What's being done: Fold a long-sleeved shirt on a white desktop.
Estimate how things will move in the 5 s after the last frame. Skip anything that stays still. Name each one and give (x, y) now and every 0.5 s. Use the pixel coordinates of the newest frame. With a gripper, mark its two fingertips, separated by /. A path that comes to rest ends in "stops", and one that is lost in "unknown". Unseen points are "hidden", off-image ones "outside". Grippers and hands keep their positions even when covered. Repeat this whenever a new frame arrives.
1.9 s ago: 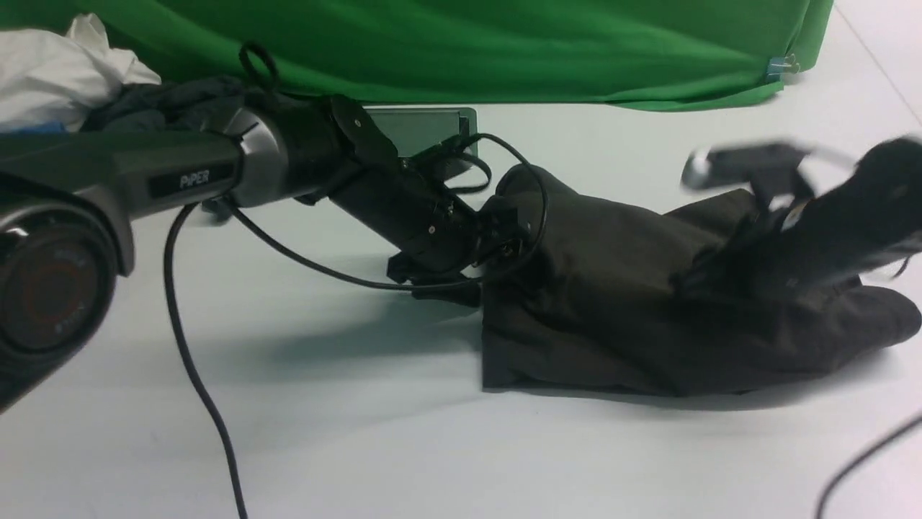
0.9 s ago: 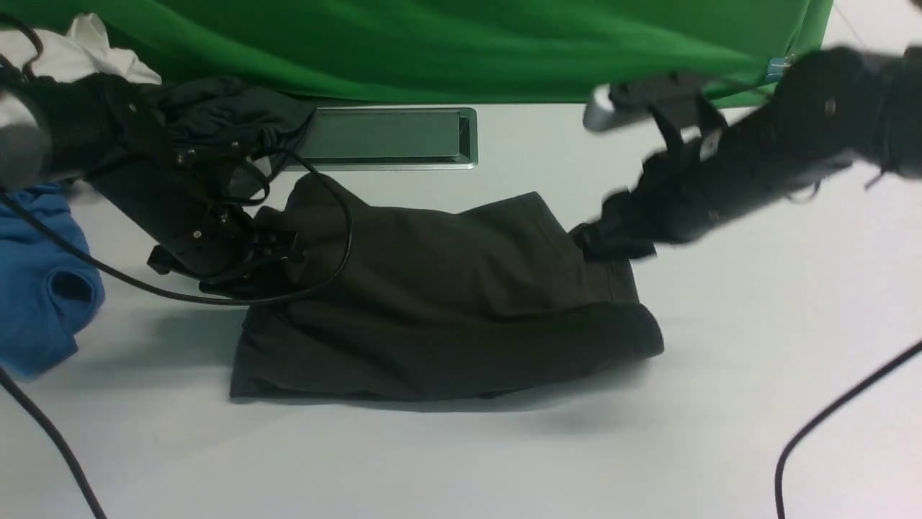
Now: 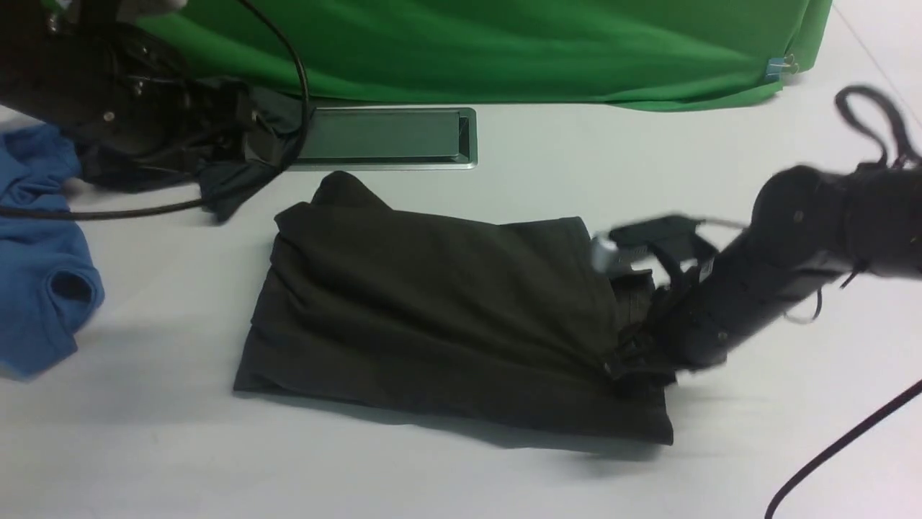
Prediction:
dark long-sleeved shirt: (452, 317) (452, 317) (452, 317) (455, 313) (459, 309) (464, 306) (478, 306) (473, 311) stops
robot's left gripper: (199, 157)/(274, 154) (218, 308)/(291, 297) (228, 360)/(283, 350) (235, 356)/(277, 348) (237, 355)/(272, 349) (236, 356)/(271, 350) (236, 356)/(271, 350) (217, 295)/(255, 290) (286, 118)/(314, 112) (105, 219)/(112, 222) (110, 455)/(116, 459)
robot's right gripper: (617, 384)/(643, 375) (625, 167)/(652, 165) (579, 225)/(601, 226) (566, 242)/(586, 245) (595, 210)/(597, 210) (617, 198)/(618, 198) (641, 211)/(643, 211) (687, 116)/(708, 114) outside outside outside

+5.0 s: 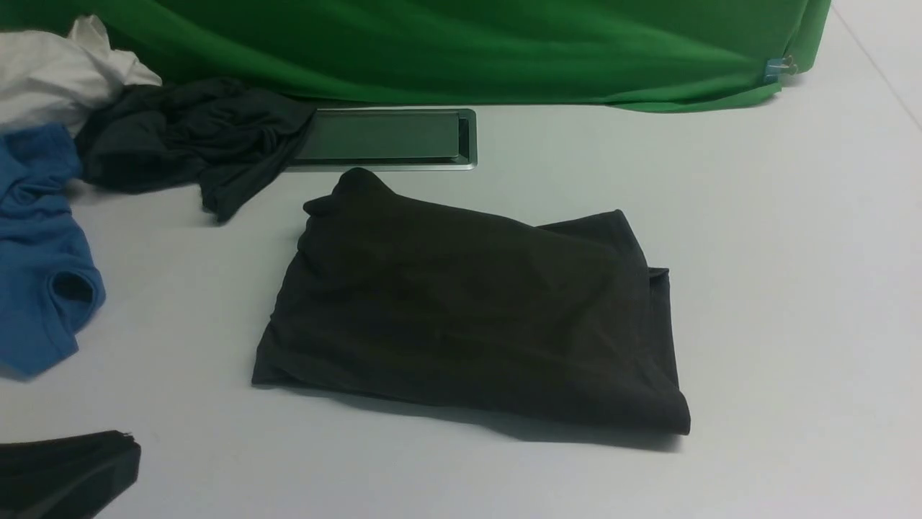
robot's left gripper: (110, 455)/(116, 459) (71, 416)/(77, 421) outside (76, 445)/(83, 446) (62, 442)/(68, 442) stops

